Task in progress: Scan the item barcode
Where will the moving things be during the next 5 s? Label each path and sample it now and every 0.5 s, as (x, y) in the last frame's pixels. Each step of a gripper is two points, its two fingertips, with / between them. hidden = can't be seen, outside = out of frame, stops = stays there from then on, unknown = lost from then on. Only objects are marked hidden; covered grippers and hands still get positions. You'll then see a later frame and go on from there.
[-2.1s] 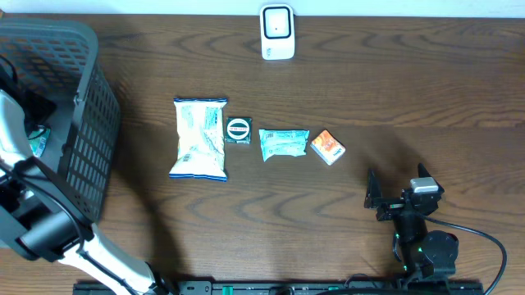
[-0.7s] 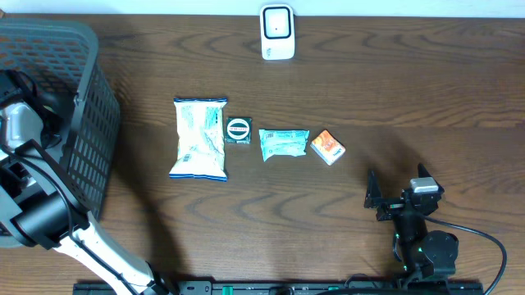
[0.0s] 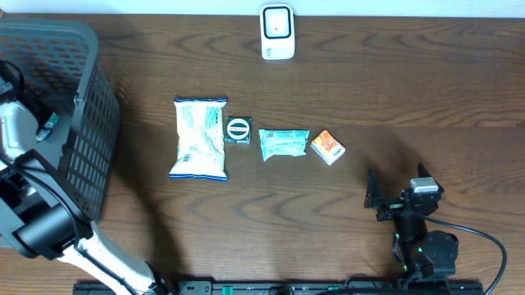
robot's left gripper: (19, 136)/(33, 117) (28, 131)/(46, 116) (41, 131)/(46, 127) (37, 129)/(38, 128) (12, 114)/(24, 107) (32, 124)/(66, 118) (38, 122)/(72, 124) (44, 126)/(72, 127) (54, 125)/(57, 125) (10, 91)/(13, 90) (2, 58)/(6, 56)

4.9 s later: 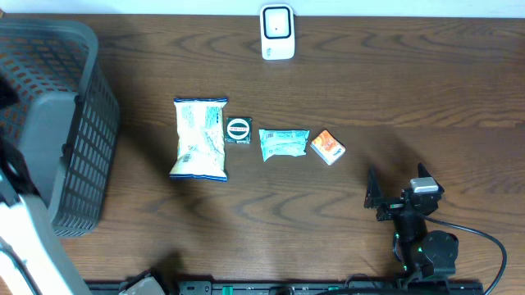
small teal tissue pack: hidden (159, 78) (210, 99) (238, 115) (255, 125) stops
robot's left gripper: outside (158, 72)/(161, 72) (259, 85)/(260, 85) (266, 91)/(278, 91) (186, 90)/(226, 83) (160, 96)/(204, 99) stops
robot's right gripper: (371, 169)/(415, 165) (371, 169)/(415, 165) (371, 169)/(415, 165) (371, 169)/(415, 165) (371, 169)/(415, 165) (369, 169)/(414, 163) (361, 165)/(406, 152) (355, 143)/(396, 133) (338, 131)/(363, 125) (308, 152)/(318, 150) (327, 166)/(328, 166)

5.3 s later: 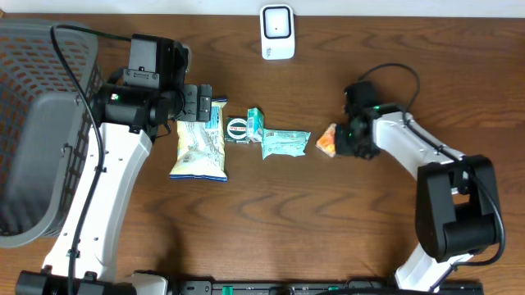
small orange tissue pack: (330, 141) (328, 138) (328, 137) (327, 138) (327, 135) (336, 107) (338, 95) (339, 91) (319, 59) (303, 36) hidden
robot's right gripper: (347, 144)/(349, 144) (329, 133)/(346, 136) (336, 133)/(345, 135) (332, 141)/(342, 143) (333, 147)/(333, 147) (345, 109)/(345, 109) (344, 102)/(344, 102) (347, 98)/(347, 98) (315, 98)/(315, 98) (296, 20)/(296, 20) (292, 17)/(292, 17)

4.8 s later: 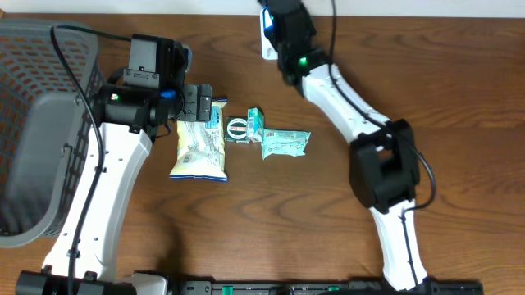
small orange tissue pack: hidden (289, 8) hidden (358, 46) (385, 111) (409, 136) (409, 136) hidden hidden hidden (409, 136)
robot's right gripper: (290, 11)/(290, 11) (295, 18)/(295, 18) (294, 29)/(294, 29) (371, 62)/(371, 62) (395, 117)/(395, 117) (400, 123)/(416, 133) (336, 106)/(355, 116) (300, 123)/(321, 132) (291, 124)/(312, 133) (288, 131)/(308, 140) (289, 137)/(304, 145)

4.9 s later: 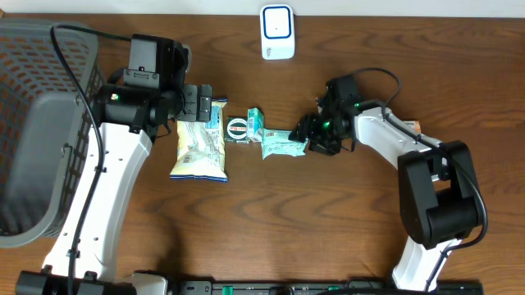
small teal tissue pack: (255, 125) (255, 124) (255, 123) (267, 124) (281, 125) stops
pale teal wipes packet: (285, 143) (288, 141) (291, 139) (312, 127) (338, 112) (320, 52) hidden (301, 12) (340, 47) (378, 82) (409, 113)
robot's right gripper: (290, 138)/(307, 147) (287, 136)/(295, 141) (296, 137)/(296, 137) (348, 104)/(348, 104) (349, 106)/(349, 106) (319, 19)/(319, 19) outside (284, 0)/(284, 0) (290, 18)/(290, 18) (390, 47)/(390, 47) (425, 109)/(425, 109)

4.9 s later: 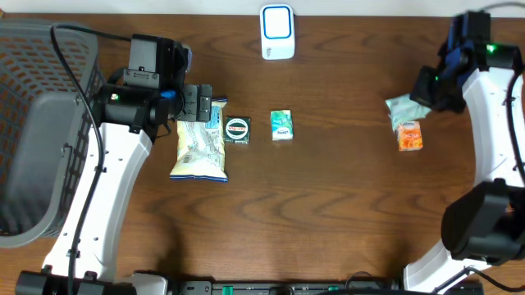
small teal tissue pack: (281, 125) (281, 125) (282, 126) (284, 126) (285, 126) hidden hidden (313, 121) (318, 118) (318, 118) (322, 116)
pale teal wipes packet: (409, 110) (412, 125) (414, 134) stops
robot's right gripper: (423, 102)/(423, 102) (424, 114)/(441, 123) (337, 77)/(351, 81) (265, 108)/(271, 109) (266, 126)/(275, 128) (293, 129)/(304, 130) (295, 124)/(304, 123) (319, 137)/(323, 137) (308, 92)/(314, 93) (293, 110)/(300, 110) (304, 128)/(312, 128)

